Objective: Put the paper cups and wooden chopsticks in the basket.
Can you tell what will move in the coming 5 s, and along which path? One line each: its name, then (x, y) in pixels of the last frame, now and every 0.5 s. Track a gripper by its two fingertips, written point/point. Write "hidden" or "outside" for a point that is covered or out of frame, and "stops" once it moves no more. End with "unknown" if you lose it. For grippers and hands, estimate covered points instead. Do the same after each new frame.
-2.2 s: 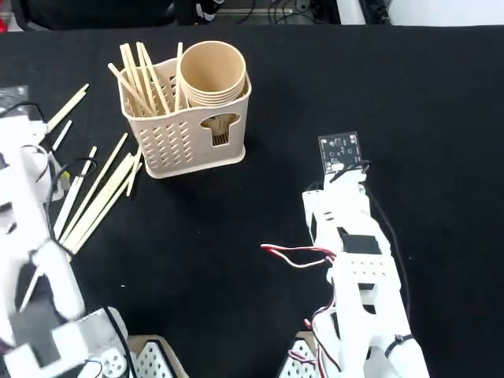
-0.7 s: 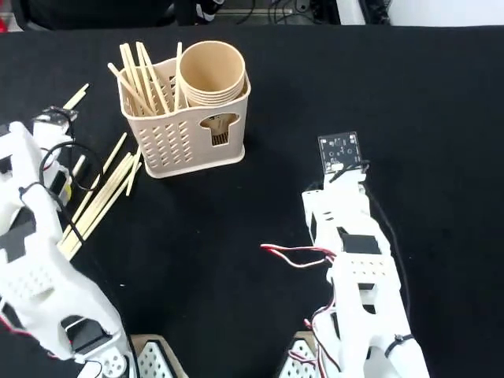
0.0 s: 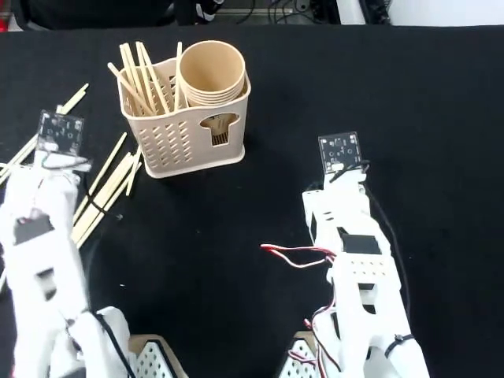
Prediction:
wooden chopstick: (46, 180) (39, 145) (34, 146) (64, 105) (94, 65) (119, 55) (135, 90) (140, 103) stops
left gripper: (42, 183)/(49, 183) (34, 124)/(43, 124) (16, 126)/(25, 121) (48, 89)/(58, 85) (81, 53)/(90, 49) (95, 41)/(109, 38) (83, 68)/(109, 65) (31, 143)/(54, 143) outside outside outside

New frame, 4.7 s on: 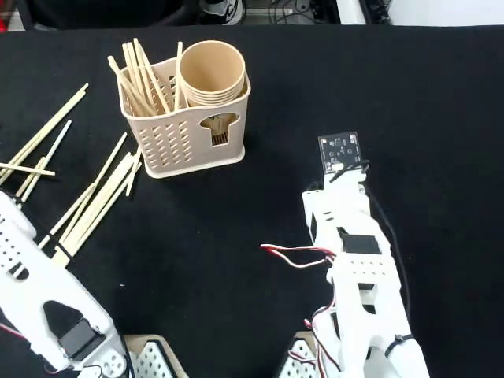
wooden chopstick: (6, 165) (6, 169) (5, 173) (5, 176) hidden hidden hidden (24, 158) (61, 105) (98, 52) (121, 48)
left gripper: outside outside outside outside outside outside outside (5, 140)/(13, 139) (41, 83)/(49, 81) (78, 25)/(85, 23) (102, 16)/(113, 12)

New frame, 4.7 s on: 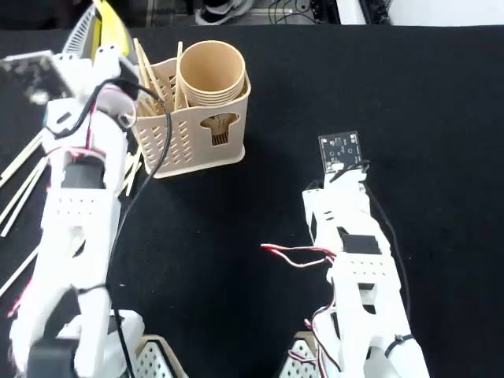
wooden chopstick: (113, 31) (127, 58) (142, 85) (148, 96) stops
left gripper: (93, 2)/(100, 0) (109, 24)/(121, 21) (124, 46)/(142, 41) (93, 92)/(115, 89) (30, 154)/(57, 155) (27, 165)/(52, 169) (23, 177)/(47, 182) (20, 189)/(43, 195) (9, 170)/(31, 178) (13, 180)/(33, 187) (16, 184)/(27, 189)

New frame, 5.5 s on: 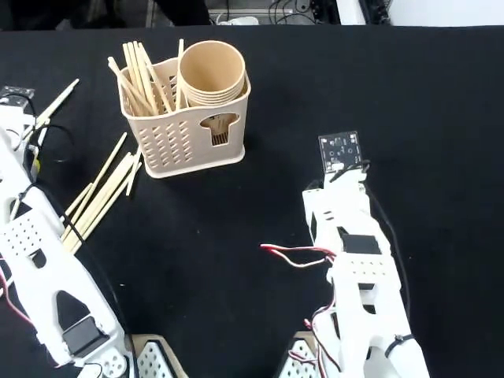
wooden chopstick: (25, 178) (30, 183) (40, 193) hidden (19, 145) (31, 109) (69, 29) (112, 42) (147, 94) stops
wooden chopstick: (46, 240) (48, 245) (51, 248) stops
left gripper: (17, 187)/(24, 190) (15, 191)/(20, 194) (30, 203)/(36, 206) (39, 196)/(46, 197) (23, 160)/(31, 161) (37, 104)/(46, 102) (80, 37)/(92, 31) (105, 39)/(114, 34) (126, 67)/(144, 60) (78, 118)/(93, 116) (29, 169)/(42, 173)

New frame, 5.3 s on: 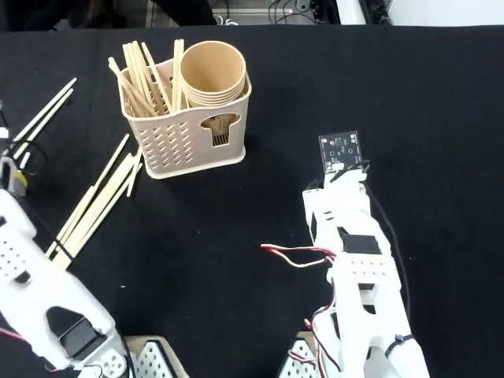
wooden chopstick: (3, 210) (3, 210) (5, 208) (15, 192) (49, 130) (79, 73) (95, 39) (120, 30) (156, 75) (169, 96) (169, 96)
left gripper: (0, 200)/(11, 207) (0, 201)/(9, 207) (0, 200)/(6, 204) (6, 185)/(11, 186) (37, 119)/(45, 117) (63, 55)/(72, 51) (71, 9)/(80, 6) (101, 4)/(110, 3) (103, 62)/(125, 61) (68, 162)/(98, 165) (57, 211)/(79, 216)

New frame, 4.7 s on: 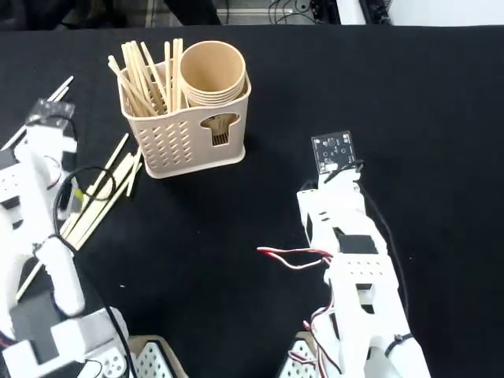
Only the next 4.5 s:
wooden chopstick: (94, 191) (89, 198) (83, 205) (58, 185) (38, 160) (26, 126) (3, 159) (2, 159) (47, 101) (91, 43)
wooden chopstick: (93, 208) (90, 205) (87, 202) (68, 182) (46, 170) (16, 173) (5, 162) (4, 162) (48, 104) (93, 47)
wooden chopstick: (51, 249) (57, 243) (63, 236) (44, 189) (27, 160) (13, 158) (3, 159) (2, 159) (46, 100) (90, 41)
left gripper: (52, 206)/(80, 213) (60, 214)/(79, 219) (68, 221)/(77, 225) (51, 202)/(61, 204) (34, 185)/(45, 184) (16, 170)/(28, 166) (0, 158)/(7, 151) (0, 157)/(5, 150) (42, 94)/(48, 89) (83, 32)/(92, 27)

